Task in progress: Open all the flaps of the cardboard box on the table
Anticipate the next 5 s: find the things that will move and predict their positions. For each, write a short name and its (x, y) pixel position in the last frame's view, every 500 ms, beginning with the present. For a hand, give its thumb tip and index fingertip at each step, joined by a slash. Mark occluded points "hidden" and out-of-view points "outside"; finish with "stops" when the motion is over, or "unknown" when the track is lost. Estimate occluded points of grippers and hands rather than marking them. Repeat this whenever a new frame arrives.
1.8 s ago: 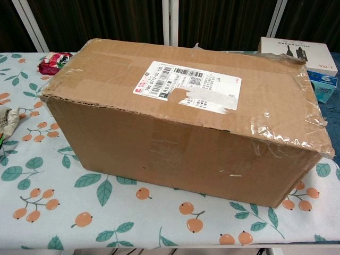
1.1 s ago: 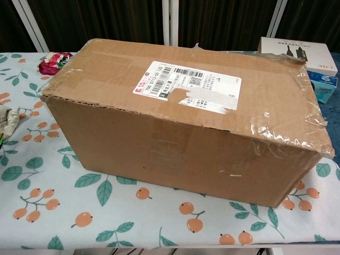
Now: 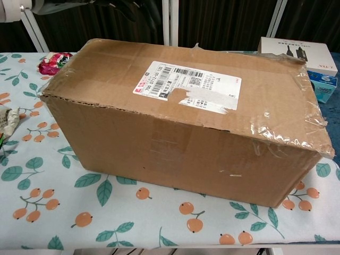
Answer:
brown cardboard box: (185, 120) (184, 122) (184, 120) (185, 118) (185, 118) (182, 129) stops
left robot hand: (133, 20)/(154, 30) (136, 27)/(148, 41) outside outside outside outside outside outside outside outside outside
right robot hand: outside outside outside outside outside outside outside (305, 85)/(255, 2) (272, 112)/(222, 31) (259, 127)/(211, 50) (261, 110)/(218, 36)

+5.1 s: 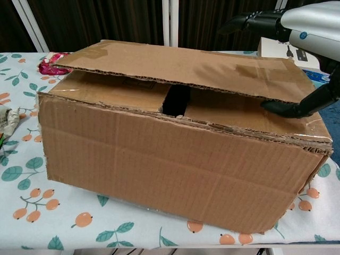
brown cardboard box: (183, 130) (183, 124) (183, 123) (183, 129) (183, 130) (183, 130) (183, 130) (183, 130) (187, 131) (196, 132) (198, 132)
right robot hand: (262, 105)/(219, 32) (279, 47)/(250, 0) outside outside outside (233, 30)/(204, 58) (216, 55)/(191, 77) (204, 70)/(182, 91) (208, 76)/(187, 98) (221, 41)/(200, 70) (278, 8)/(260, 31)

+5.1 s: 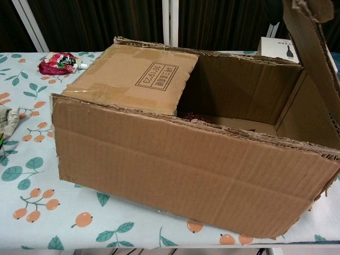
brown cardboard box: (199, 132) (199, 132) (199, 132) (199, 132) (199, 132) (199, 132) (196, 130) (191, 127) (178, 128) (173, 128) (175, 130)
right robot hand: (292, 3)/(274, 23) outside outside outside (274, 57)/(228, 0) (209, 87)/(151, 13) (169, 68)/(123, 15) (129, 6)/(98, 0) outside outside outside

